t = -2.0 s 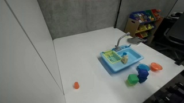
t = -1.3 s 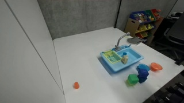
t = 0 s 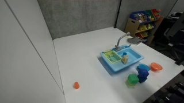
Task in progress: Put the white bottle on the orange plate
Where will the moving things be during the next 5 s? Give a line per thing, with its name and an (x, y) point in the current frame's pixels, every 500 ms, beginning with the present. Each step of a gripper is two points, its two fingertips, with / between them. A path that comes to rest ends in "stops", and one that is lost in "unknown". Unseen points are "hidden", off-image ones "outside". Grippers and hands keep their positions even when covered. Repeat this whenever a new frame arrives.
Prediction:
gripper: (176, 45)/(168, 50) (164, 49)/(155, 52) (152, 50)/(144, 53) (143, 51)/(135, 54) (140, 52)/(132, 55) (139, 53)/(132, 56) (136, 53)/(128, 56) (133, 55)/(126, 58) (131, 56)/(124, 59) (128, 57)/(124, 59) (128, 55)/(125, 56)

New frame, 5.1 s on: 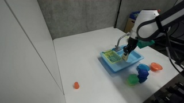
white bottle: (125, 56) (130, 50) (138, 46) (147, 44) (153, 46) (152, 50) (151, 52) (152, 52) (155, 53) (158, 55) (161, 57)
gripper: (128, 54)/(126, 55) (133, 47)/(130, 48) (141, 44)/(138, 45) (150, 42)/(147, 43) (157, 45)/(154, 45) (156, 50)/(153, 50) (153, 50)/(150, 50) (155, 51)/(152, 51) (158, 52)/(154, 51) (162, 53)/(158, 53) (166, 57)/(162, 57)

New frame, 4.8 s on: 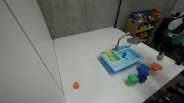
white bottle: (160, 56) (161, 58) (161, 60) (162, 62) (161, 63) (161, 64) stops
gripper: (164, 55)/(161, 55) (167, 58)/(164, 58) (167, 60)/(163, 60) (166, 61)/(162, 61) (165, 62)/(162, 62) (164, 63)/(161, 63) (166, 63)/(159, 62) (166, 61)/(157, 60) (160, 54)/(152, 54) (154, 51)/(145, 52) (154, 44)/(146, 45)

